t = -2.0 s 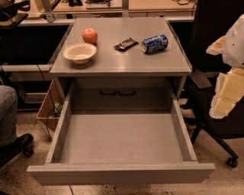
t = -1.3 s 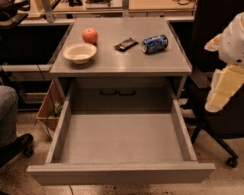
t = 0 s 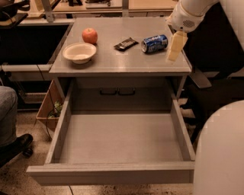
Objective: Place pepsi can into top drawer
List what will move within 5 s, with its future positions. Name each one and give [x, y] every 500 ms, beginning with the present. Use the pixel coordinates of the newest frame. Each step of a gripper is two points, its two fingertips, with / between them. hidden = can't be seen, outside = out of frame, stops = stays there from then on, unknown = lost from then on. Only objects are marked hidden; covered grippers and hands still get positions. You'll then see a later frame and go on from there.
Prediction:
robot gripper with yellow fingers: [170, 61]/[167, 22] [168, 61]/[166, 22] [162, 59]/[163, 23] [154, 56]/[159, 24] [147, 57]/[156, 27] [145, 59]/[154, 29] [144, 61]/[154, 33] [145, 55]/[160, 30] [146, 51]/[162, 26] [144, 51]/[159, 28] [143, 52]/[156, 29]

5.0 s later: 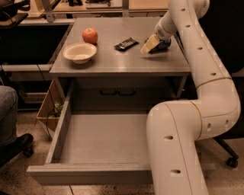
blue pepsi can: [158, 45] [155, 44] [154, 44] [154, 43] [156, 35] [157, 36] [157, 41] [157, 43] [157, 48] [160, 52] [157, 59]
robot gripper with yellow fingers: [143, 52]/[156, 29] [144, 51]/[153, 33] [146, 49]/[152, 36] [148, 46]/[152, 36] [150, 40]/[153, 29] [151, 42]/[154, 31] [151, 46]/[154, 35] [150, 49]/[154, 37] [151, 54]/[154, 42] [153, 58]/[157, 45] [149, 66]/[153, 52]

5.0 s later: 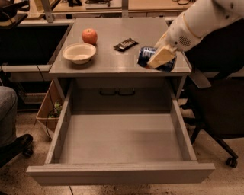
blue pepsi can: [157, 59] [151, 81] [148, 88] [142, 100] [135, 112] [132, 117] [129, 122] [129, 124] [127, 129] [126, 130] [125, 131]
robot gripper with yellow fingers: [149, 66]/[153, 52] [144, 87]/[147, 73] [141, 94]/[144, 80] [136, 106]/[139, 93] [130, 117]/[132, 105] [127, 122]/[130, 110] [124, 126]/[127, 115] [123, 129]/[127, 116] [122, 134]/[128, 115] [137, 129]/[143, 101] [152, 124]/[158, 87]

